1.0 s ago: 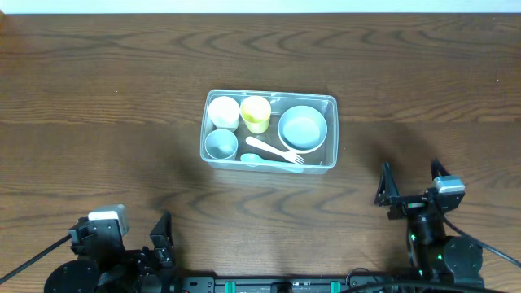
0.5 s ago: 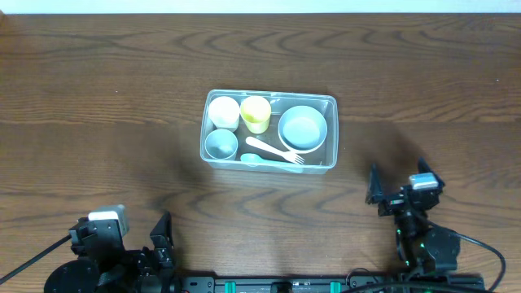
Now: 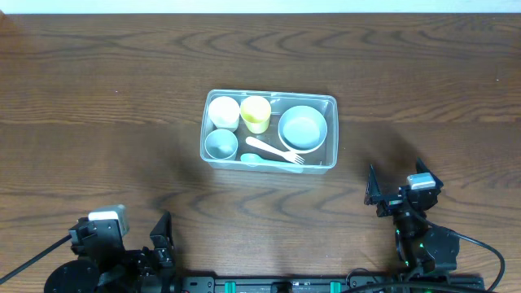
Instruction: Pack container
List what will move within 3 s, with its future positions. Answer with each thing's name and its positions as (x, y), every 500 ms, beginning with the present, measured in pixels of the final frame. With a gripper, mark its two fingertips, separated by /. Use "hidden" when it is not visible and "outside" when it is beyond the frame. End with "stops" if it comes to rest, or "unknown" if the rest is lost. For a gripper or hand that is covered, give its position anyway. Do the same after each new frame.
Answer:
robot's left gripper: (116, 214)/(168, 212) (116, 214)/(168, 212) (123, 205)/(172, 203) (140, 176)/(184, 176) (140, 164)/(183, 163) stops

